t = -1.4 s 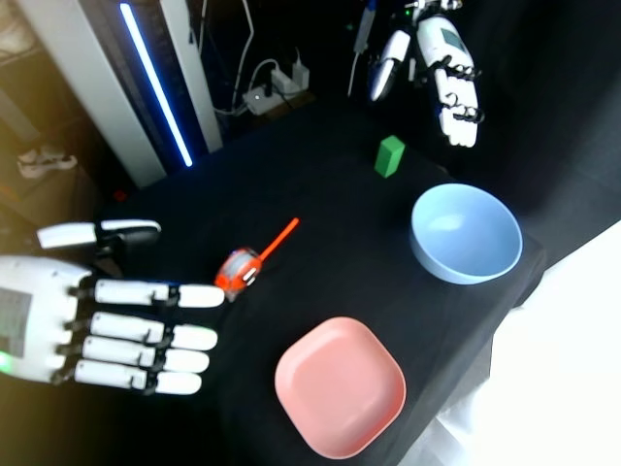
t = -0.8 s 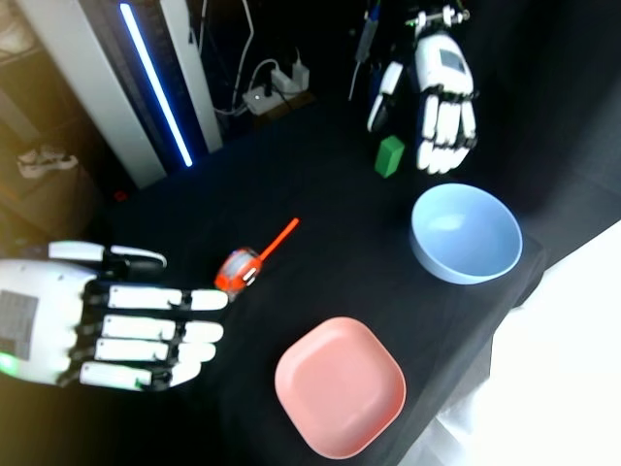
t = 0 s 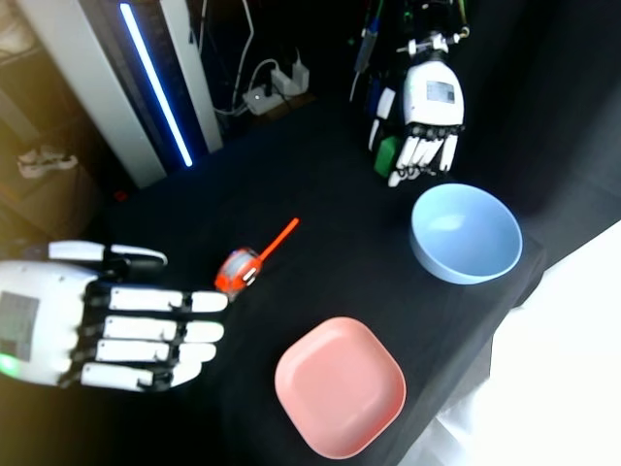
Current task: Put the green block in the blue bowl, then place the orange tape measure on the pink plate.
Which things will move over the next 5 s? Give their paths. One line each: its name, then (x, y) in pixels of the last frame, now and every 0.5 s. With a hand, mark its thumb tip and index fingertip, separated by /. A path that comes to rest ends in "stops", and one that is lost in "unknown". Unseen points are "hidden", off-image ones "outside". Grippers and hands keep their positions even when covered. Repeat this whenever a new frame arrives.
green block: (389, 156) (391, 153) (415, 139) (458, 189) (451, 237) (460, 245) stops
orange tape measure: (240, 270) (240, 270) (240, 270) (240, 270) (240, 270) (240, 270) (240, 270) (240, 270) (239, 268) (239, 263) (241, 251)
left robot hand: (166, 260)/(227, 301) (167, 260)/(228, 300) (169, 261)/(229, 300) (171, 268)/(232, 303) (180, 266)/(241, 298) (180, 251)/(245, 290) (187, 232)/(258, 267) (208, 223)/(282, 243) (223, 236)/(279, 249) (230, 246)/(269, 257) (232, 232)/(274, 244)
right robot hand: (371, 149)/(392, 184) (381, 143)/(388, 174) (402, 130)/(416, 157) (441, 181)/(467, 210) (429, 214)/(469, 255) (398, 173)/(464, 210) (360, 123)/(424, 141) (339, 107)/(403, 131) (335, 109)/(401, 136) (337, 111)/(404, 136) (342, 110)/(410, 135)

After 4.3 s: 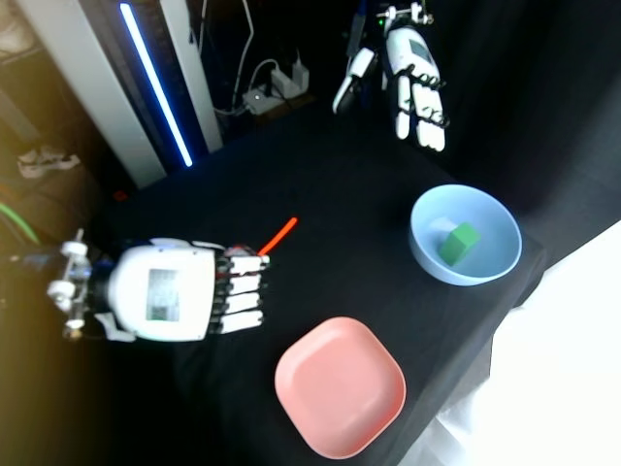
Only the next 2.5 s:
orange tape measure: (239, 267) (241, 255) (258, 253) (317, 324) (350, 365) (367, 376)
left robot hand: (229, 250)/(268, 261) (231, 236)/(273, 248) (247, 233)/(294, 249) (304, 301)/(356, 337) (331, 307)/(421, 370) (286, 250)/(397, 318)
right robot hand: (336, 112)/(402, 137) (341, 111)/(408, 135) (344, 110)/(413, 134) (343, 112)/(410, 137) (341, 114)/(408, 140) (342, 108)/(416, 127)

